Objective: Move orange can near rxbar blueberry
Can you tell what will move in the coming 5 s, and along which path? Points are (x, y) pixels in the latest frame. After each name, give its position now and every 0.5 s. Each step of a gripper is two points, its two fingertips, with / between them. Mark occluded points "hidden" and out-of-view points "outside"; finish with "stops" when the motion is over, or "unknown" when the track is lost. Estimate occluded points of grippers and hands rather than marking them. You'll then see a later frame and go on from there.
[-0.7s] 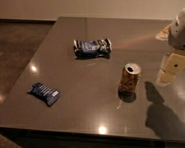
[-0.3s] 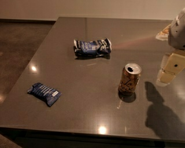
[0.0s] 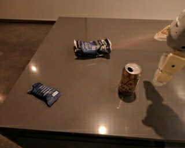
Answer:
orange can: (130, 79) (130, 79) (130, 79) (130, 79) (130, 79) (130, 79) (129, 78) (127, 74) (114, 69) (97, 67) (85, 67)
robot gripper: (155, 84)/(154, 38) (144, 86)/(146, 40) (139, 91)/(140, 46) (137, 96)/(136, 52) (132, 97)/(131, 55) (128, 92)/(127, 57) (125, 83)/(125, 65) (122, 78)/(123, 60) (109, 74)/(110, 55) (91, 71)/(91, 53) (79, 72)/(80, 54)

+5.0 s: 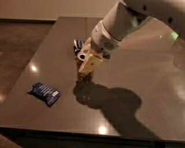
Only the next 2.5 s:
orange can: (85, 67) (78, 69) (73, 70) (67, 72) (64, 74) (62, 75)
robot gripper: (79, 72)/(80, 54) (73, 73)/(74, 55) (67, 75)/(68, 57) (62, 77)/(62, 59) (59, 79)/(59, 60) (57, 81)/(57, 62)

